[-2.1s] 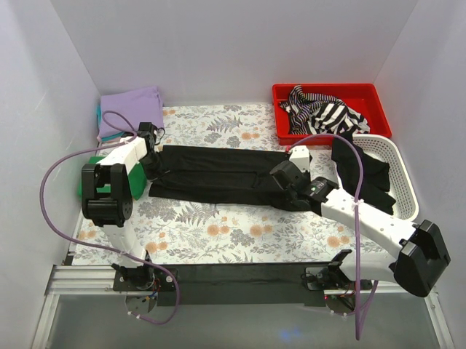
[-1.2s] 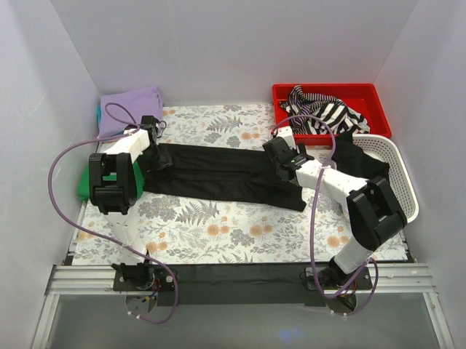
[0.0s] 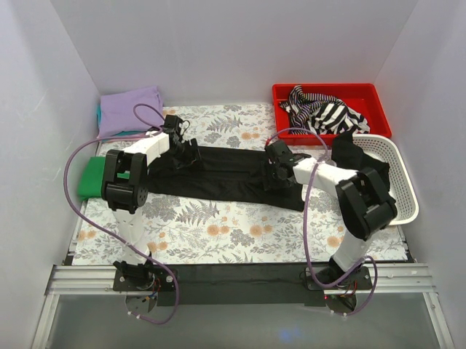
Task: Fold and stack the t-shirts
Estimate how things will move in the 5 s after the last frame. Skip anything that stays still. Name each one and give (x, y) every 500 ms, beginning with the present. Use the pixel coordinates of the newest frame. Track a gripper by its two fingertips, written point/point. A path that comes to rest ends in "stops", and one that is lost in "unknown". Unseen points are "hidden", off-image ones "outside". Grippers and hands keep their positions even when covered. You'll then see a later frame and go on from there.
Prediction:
black t-shirt: (224, 175) (223, 182) (217, 185) (215, 184) (213, 186) (209, 187) (210, 190) (229, 198) (228, 194) stops
robot's left gripper: (192, 175)/(204, 169) (203, 199)/(215, 194) (201, 221)/(213, 214) (208, 234)/(220, 228) (200, 208)/(213, 203) (187, 221)/(200, 216) (205, 228)/(218, 222) (242, 239)/(255, 236) (217, 186)/(234, 181) (209, 139)/(226, 134) (217, 132)/(230, 126)
robot's right gripper: (266, 188)/(280, 186) (253, 168)/(266, 166) (239, 153)/(252, 149) (226, 154)/(238, 147) (226, 155)/(238, 148) (228, 157)/(239, 150) (223, 154)/(236, 146) (222, 157)/(233, 145) (231, 114)/(248, 101) (255, 141)/(272, 134) (250, 141)/(265, 139)

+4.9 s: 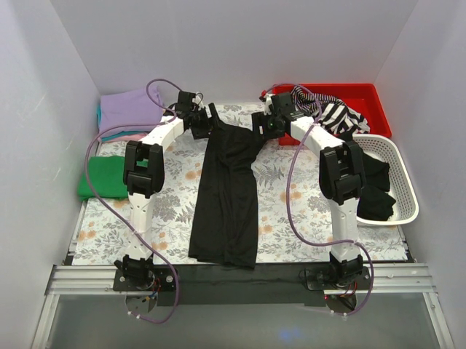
robot's left gripper: (212, 135)/(226, 129) (229, 131)/(239, 125) (227, 136)/(237, 130) (211, 132)/(224, 126) (201, 133)/(215, 127) (177, 126)/(193, 116) (193, 132)/(209, 122) (214, 138)/(225, 128) (222, 137)/(229, 131) (221, 137)/(228, 133) (228, 138)/(228, 138)
robot's right gripper: (251, 139)/(267, 136) (247, 143)/(261, 142) (249, 139)/(263, 136) (246, 142)/(259, 140) (222, 143)/(234, 137) (210, 152)/(223, 144) (220, 145)/(234, 135) (252, 141)/(268, 133) (254, 150)/(270, 143) (252, 151)/(268, 144) (252, 153)/(268, 147)

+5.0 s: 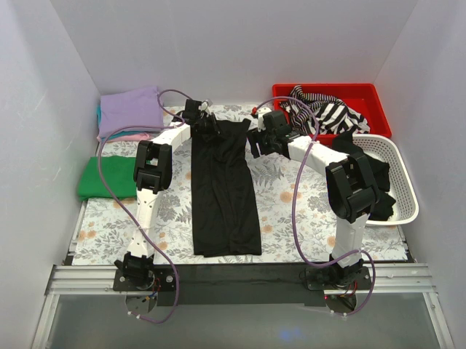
robot's left gripper: (228, 138)/(228, 138) (224, 124)/(224, 124) (207, 141)/(220, 134) (209, 133)/(223, 126) (218, 143)/(227, 140) (221, 141)/(222, 141) (217, 142)/(223, 142) (220, 143)/(224, 142) (221, 146)/(221, 146) (208, 135)/(208, 135) (188, 158)/(206, 154)
robot's right gripper: (252, 152)/(268, 145) (252, 156)/(268, 150) (252, 156)/(268, 151) (252, 156)/(268, 151) (251, 157)/(267, 151) (251, 157)/(267, 151) (250, 157)/(265, 152) (249, 160)/(264, 154) (249, 161)/(263, 156) stops

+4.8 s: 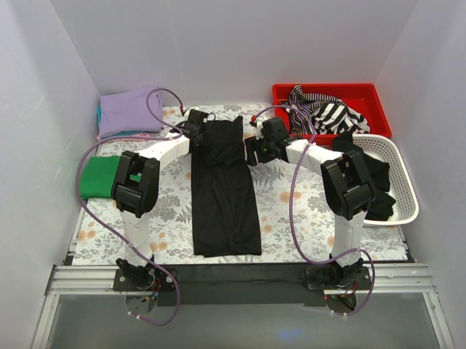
robot's left gripper: (194, 149)/(209, 146) (187, 167)/(205, 161) (195, 198)/(214, 189) (190, 221)/(209, 211) (189, 232)/(208, 222) (203, 240)/(217, 234) (204, 247)/(204, 247) (197, 250)/(206, 246) (195, 250)/(206, 245) (196, 255)/(215, 244) (192, 241)/(210, 231)
robot's right gripper: (248, 162)/(262, 157) (255, 174)/(270, 169) (254, 194)/(267, 190) (255, 222)/(267, 217) (254, 240)/(266, 236) (250, 246)/(258, 243) (266, 246)/(267, 246) (262, 246)/(271, 244) (256, 246)/(265, 242) (257, 251)/(268, 247) (247, 194)/(261, 189)

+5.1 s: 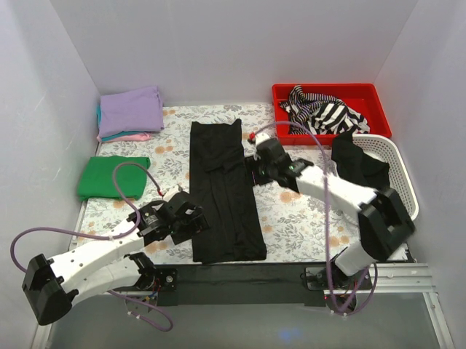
robot's left gripper: (193, 236)/(211, 227) (193, 225)/(213, 217) (197, 225)/(216, 219) (207, 221)/(228, 217) (199, 228)/(221, 220) (187, 245)/(207, 234) (187, 253)/(207, 241) (198, 255)/(212, 246) (206, 254)/(210, 252) (197, 254)/(207, 248) (190, 254)/(200, 247)
robot's right gripper: (245, 180)/(259, 176) (231, 127)/(244, 124) (239, 131)/(253, 127) (242, 128)/(257, 122) (261, 154)/(277, 149) (267, 220)/(280, 217) (260, 243)/(273, 242) (252, 247)/(263, 247) (251, 249)/(255, 249) (246, 249)/(255, 248) (247, 248)/(257, 247)

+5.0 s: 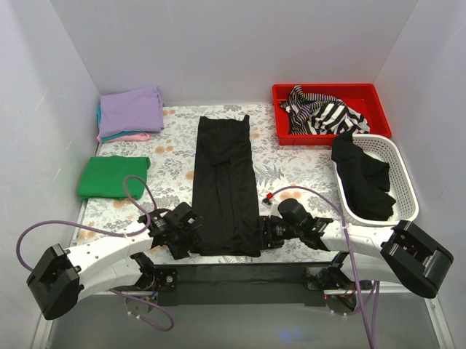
black t-shirt: (226, 188) (226, 188) (226, 188) (225, 182) (224, 172) (223, 165) (223, 163) stops
robot's left gripper: (190, 254)/(200, 247) (197, 248)/(207, 241) (203, 241)/(203, 241) (206, 228)/(206, 228) (206, 207)/(206, 207) (201, 181)/(201, 181) (196, 175)/(201, 172) (194, 157)/(202, 153) (210, 176)/(218, 173) (210, 174)/(217, 171) (197, 170)/(205, 167)
robot's right gripper: (247, 248)/(257, 247) (246, 247)/(256, 247) (254, 248)/(254, 248) (244, 231)/(244, 231) (242, 202)/(242, 202) (241, 181)/(241, 181) (243, 174)/(252, 172) (241, 159)/(252, 155) (236, 174)/(245, 172) (232, 169)/(242, 167) (241, 165)/(252, 163)

